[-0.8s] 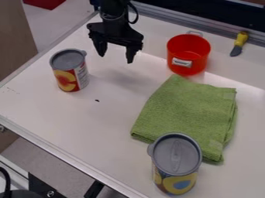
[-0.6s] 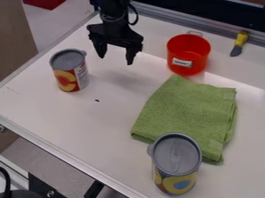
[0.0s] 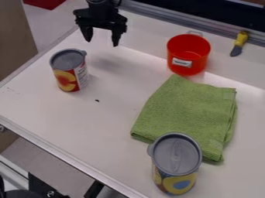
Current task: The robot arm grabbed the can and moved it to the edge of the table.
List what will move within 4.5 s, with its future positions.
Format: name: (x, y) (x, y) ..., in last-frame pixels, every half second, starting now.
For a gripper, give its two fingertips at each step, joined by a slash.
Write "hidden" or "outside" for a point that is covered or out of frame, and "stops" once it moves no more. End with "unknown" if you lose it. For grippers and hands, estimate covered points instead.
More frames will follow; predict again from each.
red peach can: (70, 70) (70, 70) (70, 70) (68, 75) (68, 87) (69, 100) (78, 116) (84, 125) (87, 125) (87, 124)
black robot gripper: (89, 41)/(115, 46) (68, 39)/(95, 42) (55, 49)/(83, 50) (52, 61)/(80, 59) (51, 75)/(82, 71) (50, 89)/(84, 84) (58, 106)/(94, 100) (64, 114)/(101, 107) (69, 98)/(103, 92) (76, 73)/(105, 73)

